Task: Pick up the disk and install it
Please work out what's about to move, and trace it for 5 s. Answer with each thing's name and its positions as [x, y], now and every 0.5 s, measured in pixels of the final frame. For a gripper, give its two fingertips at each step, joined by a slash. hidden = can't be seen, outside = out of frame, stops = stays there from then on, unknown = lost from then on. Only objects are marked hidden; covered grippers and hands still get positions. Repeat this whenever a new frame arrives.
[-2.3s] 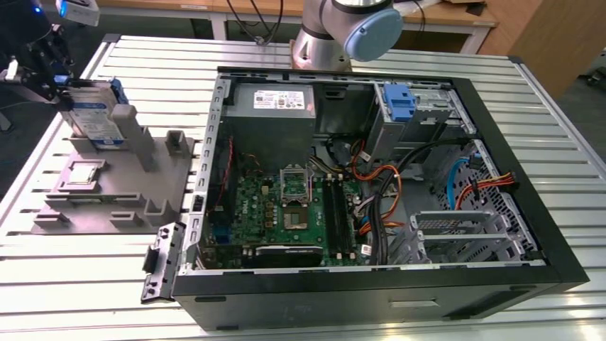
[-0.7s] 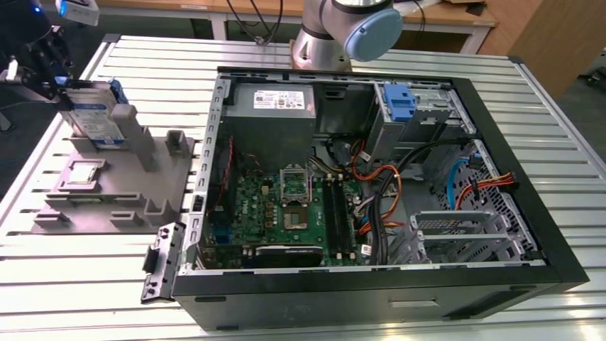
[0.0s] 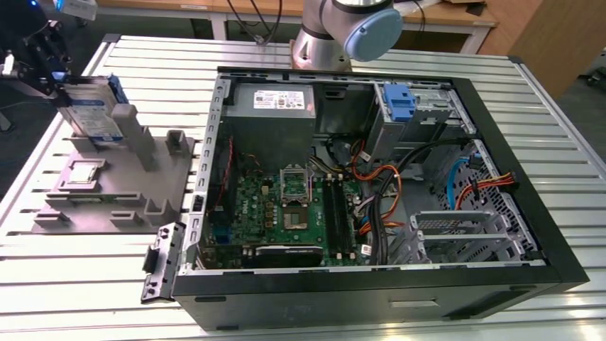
hard disk in blue caddy: [93, 110] [91, 106] [88, 103] [85, 99] [85, 97] [84, 96] [83, 94] [82, 92] [81, 90] [80, 88] [78, 85]
gripper: [69, 94]/[63, 106] [67, 91]/[60, 102] [64, 86]/[57, 97] [61, 81]/[54, 93] [58, 77]/[51, 89] [58, 77]/[51, 88] [58, 76]/[50, 87] [57, 74]/[49, 86] [55, 71]/[47, 83] [53, 68]/[45, 80] [52, 66]/[44, 78]

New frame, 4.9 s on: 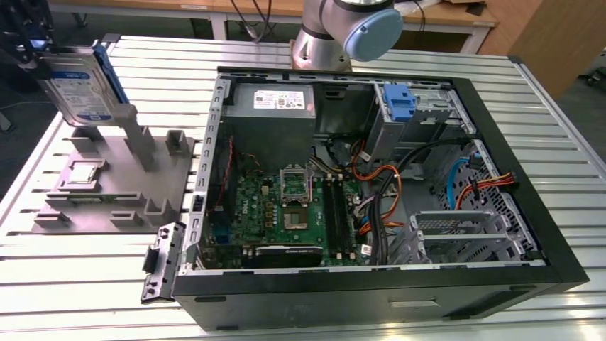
hard disk in blue caddy: [79, 85] [77, 83] [76, 81] [75, 80] [74, 79] [74, 78] [73, 77] [72, 75] [72, 74] stops
gripper: [52, 66]/[44, 78] [51, 64]/[42, 76] [49, 62]/[41, 74] [48, 61]/[40, 72] [47, 58]/[38, 70] [45, 56]/[37, 68] [45, 55]/[36, 67] [45, 55]/[36, 67] [44, 54]/[36, 66] stops

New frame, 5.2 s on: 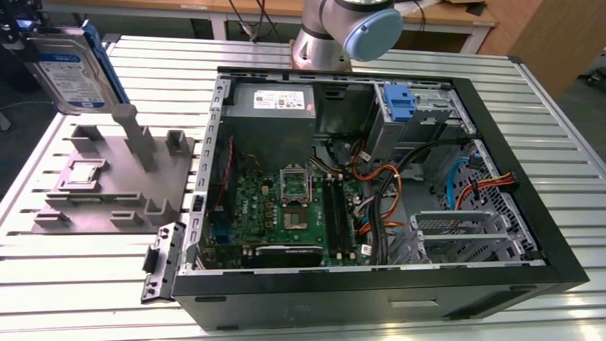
hard disk in blue caddy: [69, 70] [69, 68] [68, 67] [67, 67] [67, 66] [66, 64] [65, 62] [64, 61] stops
gripper: [41, 50]/[32, 61] [40, 47]/[31, 59] [39, 46]/[30, 58] [38, 45]/[30, 57] [38, 44]/[29, 56] [37, 43]/[28, 55] [36, 42]/[27, 53] [35, 40]/[26, 52] [34, 38]/[25, 50] stops

